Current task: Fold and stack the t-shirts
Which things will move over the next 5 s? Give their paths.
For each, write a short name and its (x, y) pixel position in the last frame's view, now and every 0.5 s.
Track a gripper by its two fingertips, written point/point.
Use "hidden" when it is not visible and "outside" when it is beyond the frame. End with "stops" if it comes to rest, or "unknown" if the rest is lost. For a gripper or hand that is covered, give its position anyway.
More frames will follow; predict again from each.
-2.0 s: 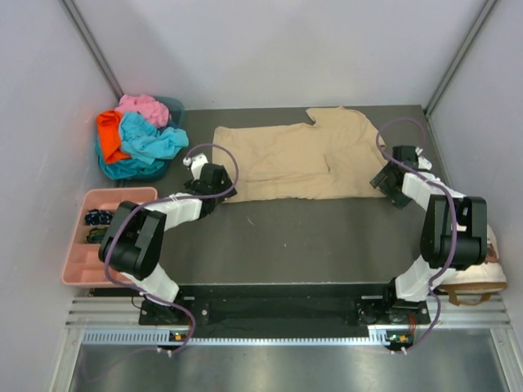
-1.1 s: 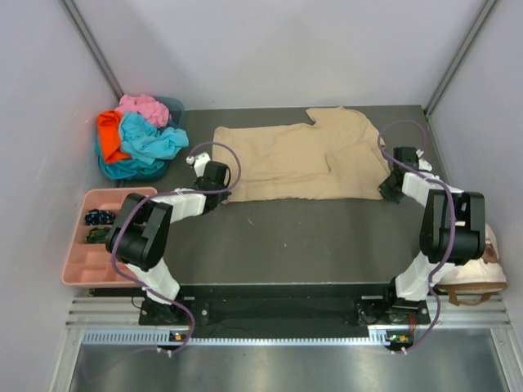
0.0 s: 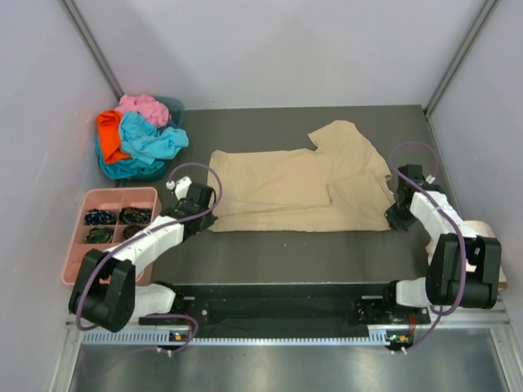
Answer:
tan t-shirt: (304, 185) (302, 198) stops
robot's left gripper: (208, 221)/(208, 221) (202, 238)/(202, 238) (185, 250)/(207, 233) (184, 203)/(207, 188) (196, 177)/(220, 166) (196, 182)/(220, 171) (194, 186)/(217, 175) (194, 189)/(217, 178) (193, 190)/(216, 179) (193, 194)/(216, 182) (193, 196)/(216, 184)
robot's right gripper: (394, 227)/(394, 227) (393, 243)/(393, 243) (391, 226)/(411, 249) (400, 168)/(420, 190) (368, 126)/(391, 133) (351, 140)/(370, 143) (338, 136)/(354, 139) (333, 137)/(346, 141) (333, 138)/(344, 142) (334, 136)/(346, 140) (339, 139)/(340, 140)

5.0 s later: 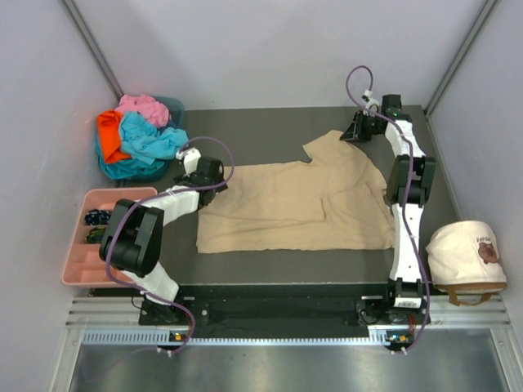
robot's left gripper: (193, 196)/(216, 184) (192, 187)/(214, 176) (184, 173)/(202, 164) (199, 168)/(214, 162) (204, 167)/(218, 163) (201, 171)/(216, 166) (208, 172)/(209, 172) (208, 172)/(208, 172) (209, 172)/(209, 172) (209, 179)/(209, 179) (201, 175)/(201, 175)
robot's right gripper: (339, 139)/(340, 140) (339, 141)/(339, 141) (338, 141)/(338, 141) (338, 141)/(338, 141) (338, 141)/(338, 141) (338, 141)/(338, 141) (338, 141)/(338, 141) (340, 142)/(340, 142) (348, 129)/(348, 129) (354, 149)/(354, 149) (364, 162)/(364, 162)

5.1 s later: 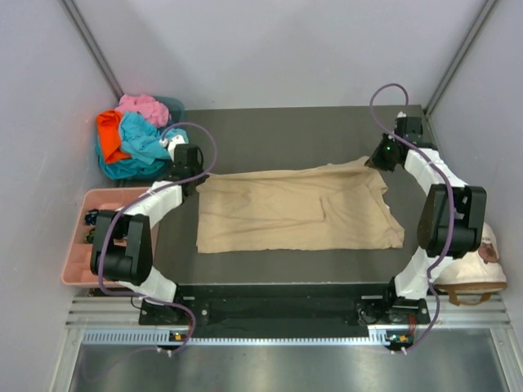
tan t-shirt: (299, 209) (299, 213) (299, 216) (301, 217) stops
robot's left gripper: (199, 175)/(199, 175) (201, 185)/(201, 185) (201, 193)/(201, 193) (200, 208)/(200, 208) (199, 211)/(199, 211) (199, 216)/(199, 216) (198, 216)/(198, 216) (197, 220)/(198, 219) (187, 225)/(195, 218) (182, 208)/(199, 194) (237, 175)/(257, 172)
robot's right gripper: (366, 164)/(366, 164) (377, 172)/(377, 172) (379, 182)/(379, 182) (380, 188)/(380, 188) (379, 198)/(379, 198) (380, 203)/(380, 203) (383, 202)/(383, 202) (383, 206)/(383, 206) (381, 203)/(394, 213) (380, 195)/(394, 206) (374, 185)/(387, 195)

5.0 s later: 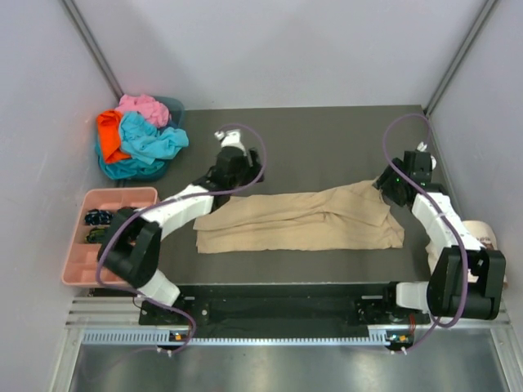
robot's left gripper: (244, 173)/(263, 170) (308, 178)/(323, 184) (325, 184)/(337, 192) (336, 186)/(347, 194) (341, 191)/(344, 194) (344, 196)/(344, 196) (343, 206)/(344, 207) (345, 211)/(346, 211) (341, 220)/(342, 221) (346, 232)/(347, 233) (338, 241)/(345, 249)
robot's right gripper: (375, 185)/(388, 195) (387, 187)/(401, 198) (388, 189)/(402, 200) (387, 191)/(401, 202) (387, 192)/(401, 203) (387, 194)/(401, 205) (385, 195)/(399, 206) (385, 196)/(399, 207) (384, 195)/(398, 206) (383, 197)/(397, 208) (382, 200)/(396, 211)

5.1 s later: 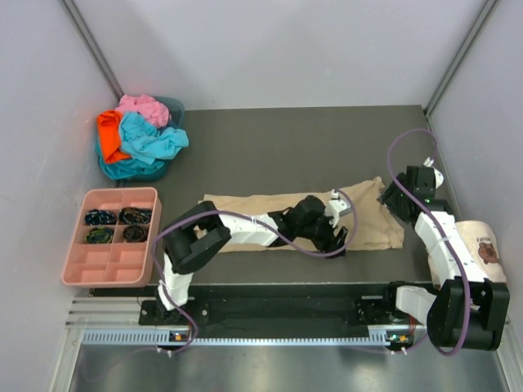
robot's left gripper: (336, 240)/(347, 254) (327, 220)/(345, 239) (264, 190)/(289, 199) (245, 190)/(270, 196) (240, 191)/(266, 196) (239, 192)/(265, 197) (238, 192)/(264, 196) (229, 190)/(256, 192) (207, 189)/(233, 187) (196, 196)/(219, 191) (206, 197)/(220, 194)
robot's right gripper: (382, 200)/(396, 211) (382, 198)/(396, 209) (381, 183)/(392, 192) (381, 172)/(388, 178) (379, 178)/(384, 182) (377, 177)/(381, 181) (377, 180)/(377, 180) (384, 176)/(384, 176) (385, 171)/(385, 171) stops

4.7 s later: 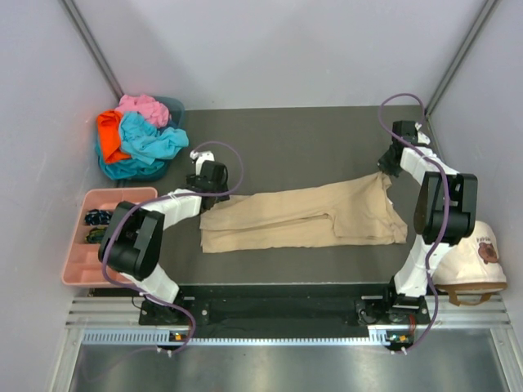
tan t-shirt: (306, 216) (306, 216) (306, 216) (306, 215) (305, 209) (304, 204) (306, 202) stops
robot's left gripper: (202, 197)/(221, 193) (207, 197)/(220, 195) (210, 196)/(210, 196) (204, 198)/(204, 198) (200, 190)/(200, 190) (199, 185)/(199, 185) (192, 183)/(195, 182) (182, 183)/(193, 179) (203, 177)/(216, 174) (227, 177)/(239, 176) (238, 174)/(250, 173)
robot's right gripper: (384, 171)/(384, 171) (384, 171)/(384, 171) (384, 171)/(384, 171) (385, 171)/(385, 171) (389, 168)/(389, 168) (392, 165)/(392, 165) (393, 164)/(393, 164) (390, 158)/(402, 170) (391, 145)/(409, 160) (367, 170)/(388, 182) (376, 154)/(394, 167)

